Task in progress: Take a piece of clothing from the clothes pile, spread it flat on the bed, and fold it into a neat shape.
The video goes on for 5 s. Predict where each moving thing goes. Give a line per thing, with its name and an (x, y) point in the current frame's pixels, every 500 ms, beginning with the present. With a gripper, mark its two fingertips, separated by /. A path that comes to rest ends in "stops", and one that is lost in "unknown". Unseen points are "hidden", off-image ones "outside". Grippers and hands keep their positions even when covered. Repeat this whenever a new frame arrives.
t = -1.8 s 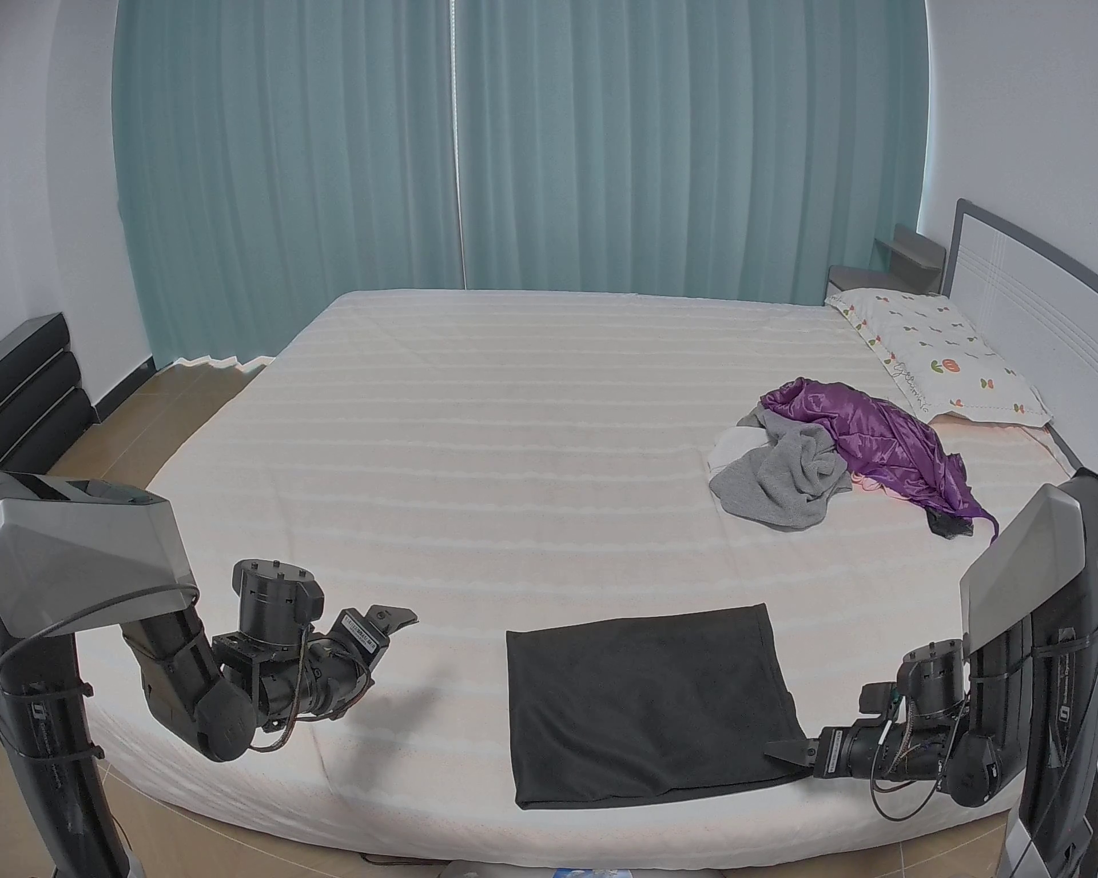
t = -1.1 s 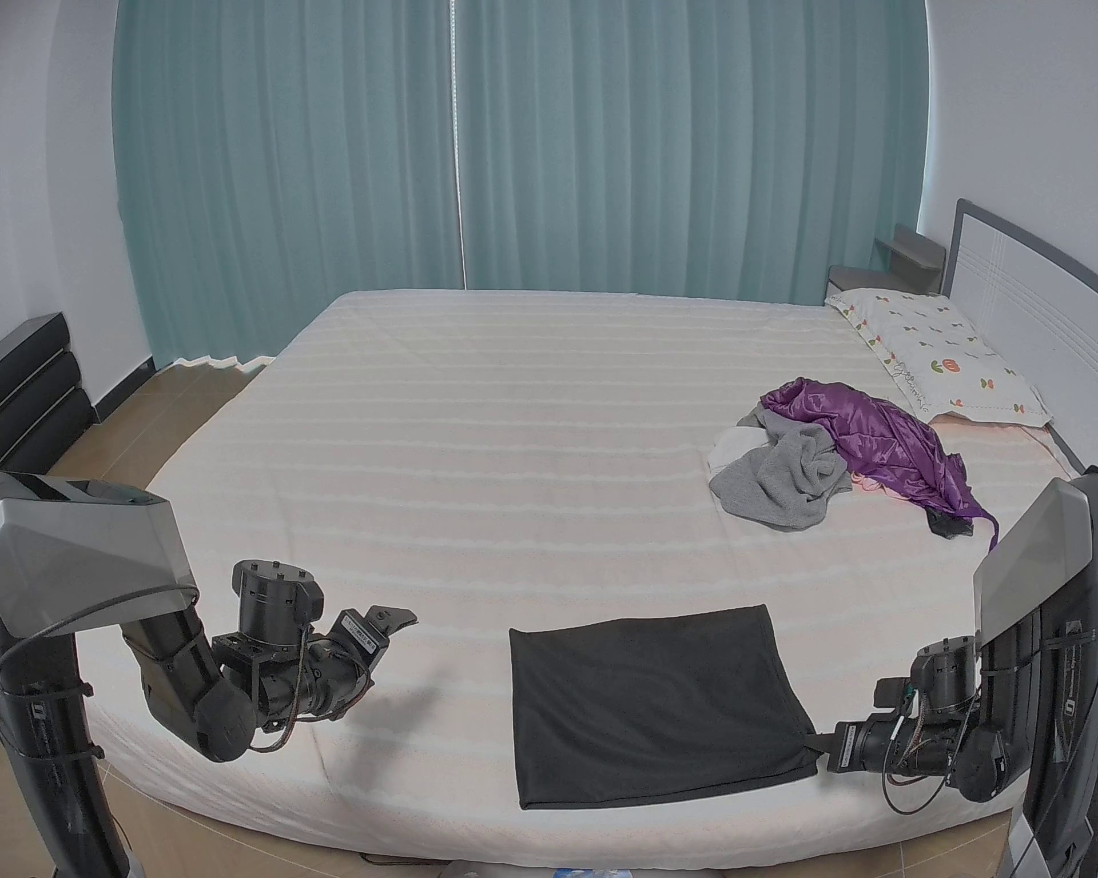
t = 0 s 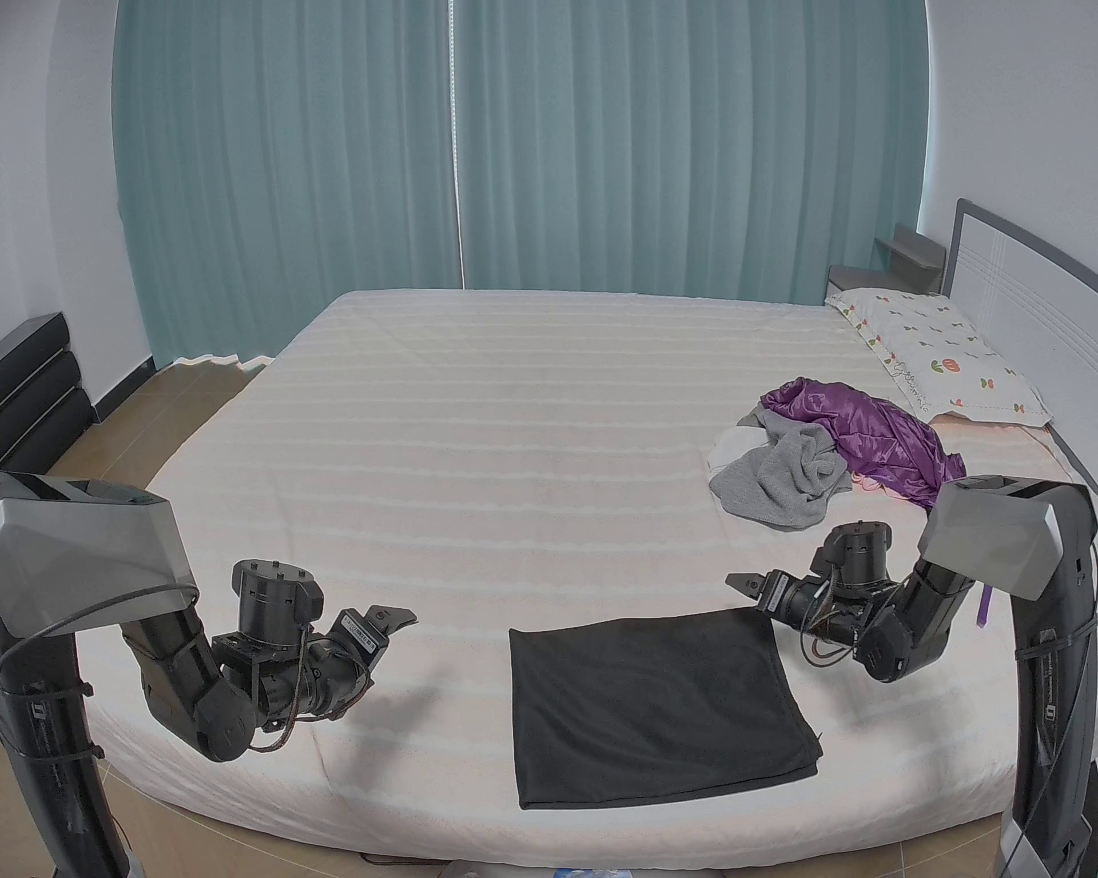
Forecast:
black folded trousers: (654, 708) (654, 708) (654, 708) (654, 708) (654, 708) (656, 707) (657, 707) (657, 707) (656, 696) (625, 692) (588, 690)
robot's right gripper: (731, 581)/(781, 605) (738, 589)/(746, 593) (759, 586)/(762, 588) (742, 585)/(768, 600) (747, 603)/(759, 608) (766, 598)/(769, 599) (756, 595)/(782, 607) (771, 587)/(814, 624) (800, 634)/(828, 687) (793, 641)/(819, 696) (791, 646)/(817, 700)

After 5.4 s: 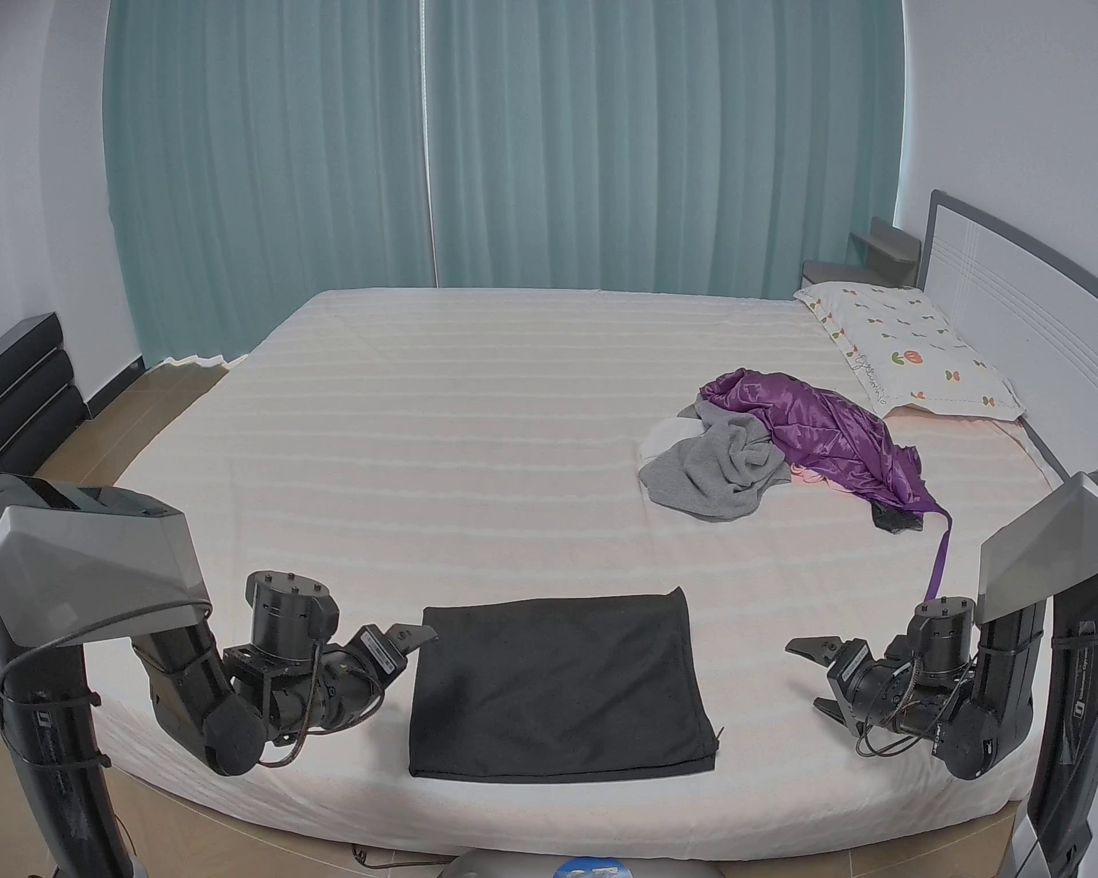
robot's left gripper: (380, 684)/(431, 632) (386, 709)/(454, 678) (398, 692)/(468, 669) (430, 687)/(437, 684) (429, 687)/(434, 685) (428, 685)/(433, 683) (423, 676)/(427, 674) (410, 667)/(414, 665) (403, 661)/(408, 658) stops

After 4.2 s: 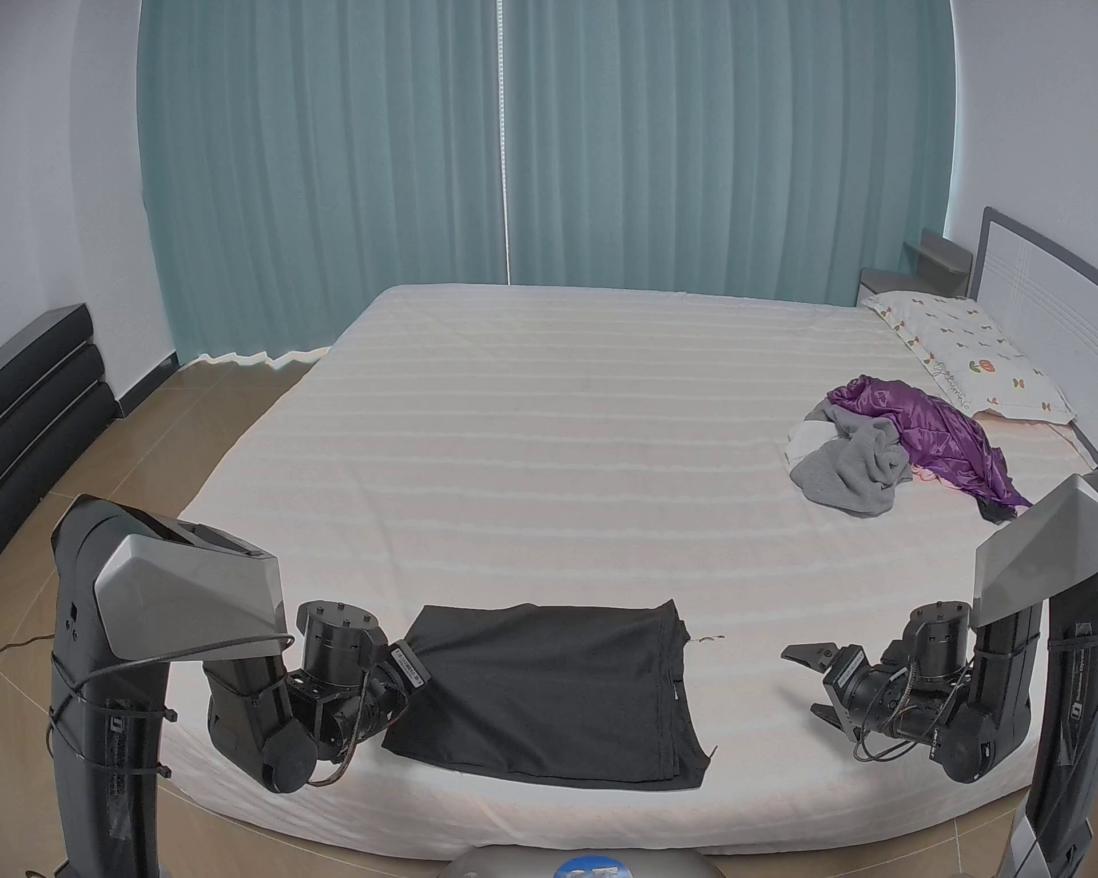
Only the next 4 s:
robot's left gripper: (402, 660)/(406, 657) (399, 662)/(403, 659) (391, 676)/(416, 659) (377, 685)/(428, 635) (344, 650)/(384, 590) (237, 520)/(276, 451) (97, 461)/(134, 396) outside outside
robot's right gripper: (787, 653)/(815, 706) (787, 653)/(815, 706) (787, 654)/(815, 707) (787, 653)/(815, 706) (839, 602)/(859, 661) (937, 503)/(967, 541) (999, 603)/(1033, 596) (1033, 711)/(1080, 657) (1063, 709)/outside

